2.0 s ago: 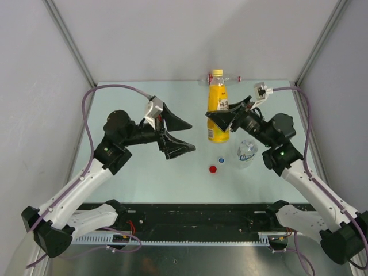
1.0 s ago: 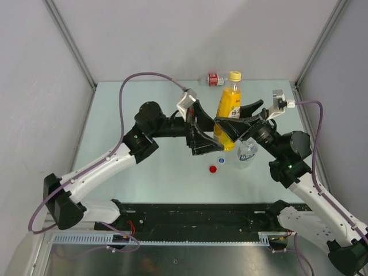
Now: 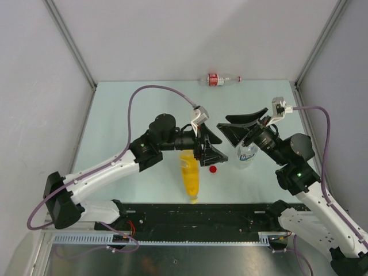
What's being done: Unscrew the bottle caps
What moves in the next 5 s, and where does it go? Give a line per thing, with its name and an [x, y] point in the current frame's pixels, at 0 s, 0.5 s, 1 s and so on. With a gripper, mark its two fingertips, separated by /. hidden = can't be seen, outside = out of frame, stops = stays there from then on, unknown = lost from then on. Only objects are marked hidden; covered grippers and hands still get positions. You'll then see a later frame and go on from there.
yellow juice bottle: [190, 174] [172, 161] [163, 158] [159, 158] [161, 158] [170, 147] [189, 120] [198, 136] [200, 140] [200, 141] [202, 138]
yellow bottle cap: [194, 200] hidden hidden hidden hidden hidden [206, 90] [218, 112] [221, 116] stops
robot's left gripper: [222, 142]/[228, 157] [188, 120]/[202, 134] [174, 126]/[191, 138] [154, 148]/[172, 156] [154, 164]/[168, 168] [161, 160]/[173, 165] [184, 123]/[193, 133] [193, 138]/[198, 150] [196, 142]/[201, 156] [196, 142]/[201, 156] [198, 145]/[201, 155]
robot's right gripper: [218, 123]/[226, 116] [213, 140]/[227, 132] [211, 143]/[225, 136] [213, 142]/[228, 136] [214, 142]/[229, 136] [216, 141]/[231, 136] [218, 131]/[229, 127] [220, 120]/[228, 117] [215, 118]/[220, 116] [215, 118]/[217, 117] [220, 117]/[222, 116]

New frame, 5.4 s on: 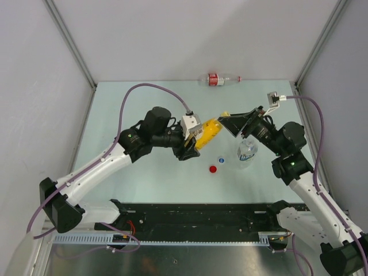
yellow juice bottle: [203, 136] [196, 131] [193, 135] [193, 136] [192, 136] [192, 136] [192, 136] [193, 136] [200, 140] [206, 151] [204, 166]
yellow bottle cap: [225, 116] [216, 112] [217, 117] [218, 119] [217, 120] [217, 121] [217, 120] [218, 120] [222, 120] [225, 130] [225, 145]
robot's left gripper: [195, 142]/[200, 154] [182, 135]/[191, 147] [179, 137]/[188, 148] [178, 137]/[187, 149] [177, 138]/[185, 149] [176, 138]/[185, 149] [176, 138]/[185, 149] [178, 138]/[187, 150] [187, 143]/[195, 155] [200, 159]/[203, 173] [203, 180]/[197, 193]
robot's right gripper: [219, 117]/[225, 115] [220, 116]/[229, 115] [216, 115]/[223, 117] [216, 113]/[221, 115] [215, 113]/[220, 116] [215, 117]/[220, 119] [216, 117]/[218, 119] [218, 117]/[220, 118] [221, 119]/[223, 118] [224, 129]/[225, 125] [225, 149]/[224, 141]

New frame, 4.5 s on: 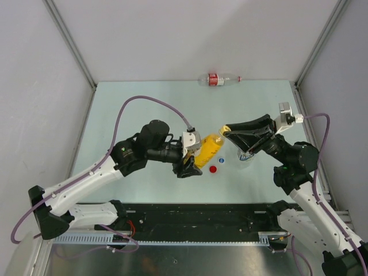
yellow juice bottle: [206, 151] [203, 166] [206, 159] [203, 143] [196, 140] [192, 139] [191, 139] [191, 139] [194, 141] [198, 148] [201, 164]
yellow bottle cap: [225, 131] [225, 145] [225, 140] [221, 123] [218, 123] [216, 124] [216, 125] [216, 126] [218, 126] [220, 130] [222, 144]
robot's left gripper: [201, 159]/[203, 174] [202, 180]/[197, 193] [203, 172]/[200, 186] [194, 149]/[199, 162] [183, 140]/[191, 152] [176, 141]/[184, 152] [176, 141]/[183, 152] [176, 141]/[184, 152] [180, 143]/[188, 155] [187, 151]/[194, 164] [198, 174]/[197, 188]
robot's right gripper: [224, 130]/[225, 125] [225, 149]/[224, 141] [225, 145]/[226, 128] [228, 137]/[232, 120] [221, 123]/[230, 120] [217, 123]/[226, 125] [216, 121]/[220, 123] [216, 122]/[217, 123] [217, 122]/[219, 122] [218, 126]/[219, 124] [220, 144]/[219, 139]

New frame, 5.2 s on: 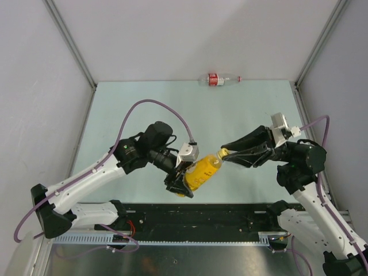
yellow juice bottle: [201, 173] [201, 174] [206, 162] [204, 149] [198, 143] [193, 141] [193, 141] [193, 143] [193, 143] [195, 145] [199, 155]
yellow bottle cap: [223, 154] [224, 153] [226, 143] [224, 131] [220, 125] [217, 125] [217, 126] [218, 129] [219, 128] [219, 129] [219, 137]
robot's left gripper: [198, 183]/[193, 196] [199, 186]/[193, 197] [202, 173]/[199, 186] [194, 153]/[198, 166] [183, 144]/[191, 157] [177, 142]/[185, 154] [177, 143]/[185, 154] [178, 144]/[185, 156] [179, 144]/[187, 156] [182, 148]/[189, 160] [188, 160]/[193, 174]
robot's right gripper: [222, 152]/[221, 146] [222, 152]/[222, 146] [224, 148]/[228, 127] [223, 134]/[231, 119] [220, 125]/[229, 121] [220, 123]/[227, 125] [218, 124]/[222, 127] [217, 125]/[218, 127] [217, 125]/[219, 126] [217, 126]/[218, 125] [217, 135]/[217, 132]

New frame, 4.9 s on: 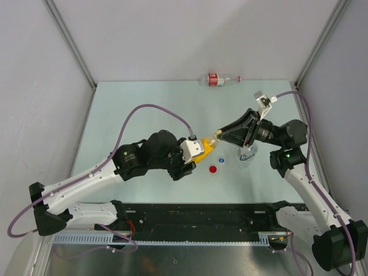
yellow juice bottle: [199, 153] [199, 171] [196, 180] [191, 183] [194, 169] [197, 155] [199, 145] [200, 144] [200, 146] [201, 151] [202, 153]
yellow bottle cap: [219, 135] [221, 152] [223, 153] [220, 145] hidden hidden hidden [192, 169] [187, 172] [187, 172] hidden
robot's left gripper: [187, 159]/[192, 173] [195, 179]/[193, 194] [198, 189]/[190, 205] [198, 189]/[189, 205] [198, 172]/[196, 188] [192, 152]/[197, 166] [189, 148]/[195, 162] [190, 147]/[195, 162] [191, 149]/[196, 164] [196, 155]/[199, 171] [198, 157]/[200, 172]
robot's right gripper: [217, 134]/[217, 131] [220, 154]/[219, 147] [220, 153]/[219, 146] [217, 146]/[216, 140] [208, 137]/[210, 133] [202, 145]/[205, 142] [204, 148]/[211, 145] [201, 149]/[214, 142] [213, 152]/[220, 134] [215, 148]/[216, 129] [214, 150]/[213, 133]

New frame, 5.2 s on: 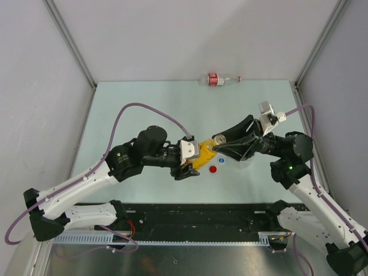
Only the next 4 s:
yellow juice bottle: [202, 154] [202, 155] [201, 153] [199, 152] [204, 150] [207, 145] [208, 146] [211, 148] [212, 148]
robot's left gripper: [198, 157]/[200, 173] [199, 159]/[200, 175] [191, 148]/[198, 171] [182, 140]/[193, 162] stops
robot's right gripper: [213, 146]/[213, 137] [214, 145]/[213, 138] [211, 143]/[212, 136] [206, 140]/[208, 135] [208, 135]/[212, 131] [210, 131]/[215, 127] [208, 131]/[212, 128] [206, 134]/[215, 129] [202, 135]/[219, 125]

